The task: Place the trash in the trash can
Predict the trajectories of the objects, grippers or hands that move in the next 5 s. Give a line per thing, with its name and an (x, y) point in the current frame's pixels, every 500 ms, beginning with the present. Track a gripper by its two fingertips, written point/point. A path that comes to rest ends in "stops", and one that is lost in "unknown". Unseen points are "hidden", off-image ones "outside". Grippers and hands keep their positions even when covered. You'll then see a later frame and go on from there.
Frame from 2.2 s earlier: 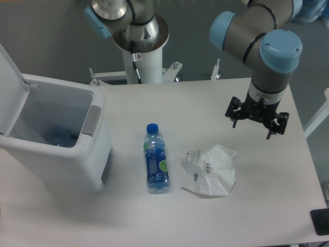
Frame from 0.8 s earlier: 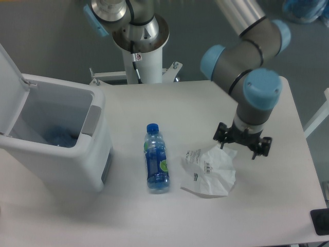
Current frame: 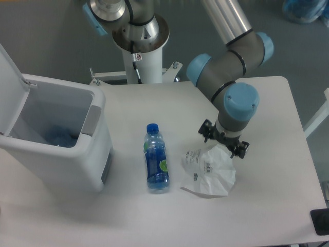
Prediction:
white plastic bag: (210, 172) (210, 172) (210, 172) (210, 172) (210, 174) (210, 178) (211, 181) (211, 182) (172, 164) (123, 142) (73, 120)
gripper: (230, 156)/(207, 141) (241, 148)/(221, 130) (236, 153)/(217, 136) (228, 156)/(210, 138) (231, 160)/(216, 147) (223, 154)/(223, 154) (225, 157)/(225, 157) (230, 157)/(230, 157) (193, 137)/(193, 137) (132, 108)/(132, 108) (62, 83)/(62, 83)

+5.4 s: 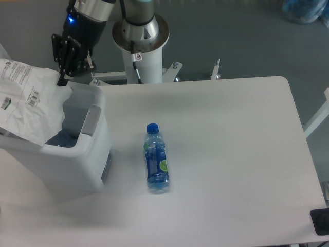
white plastic bag: (29, 100) (36, 106) (57, 124) (62, 131) stops
gripper: (60, 85)/(60, 85) (64, 87)/(63, 86) (83, 86)/(61, 65) (130, 87)/(101, 70) (197, 109)/(165, 96) (206, 147)/(177, 139) (191, 166)/(163, 162) (174, 169)/(146, 166) (175, 180)/(148, 179) (170, 180)/(146, 179) (171, 180)/(149, 178)

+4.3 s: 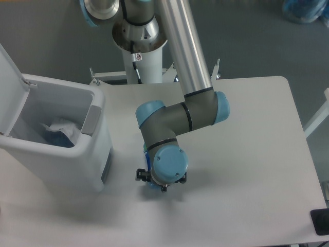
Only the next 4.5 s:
blue plastic bottle: (156, 160) (156, 162) (156, 169) (146, 163) (101, 133) (52, 113) (54, 115) (67, 125) (71, 128) (76, 130)
gripper: (173, 180)/(146, 179) (168, 179)/(147, 177) (176, 191)/(150, 188) (168, 186)/(132, 177) (119, 149)/(79, 129) (44, 126)/(14, 102) (36, 116)/(14, 93) (43, 122)/(16, 94) (108, 125)/(73, 101) (219, 127)/(180, 114)

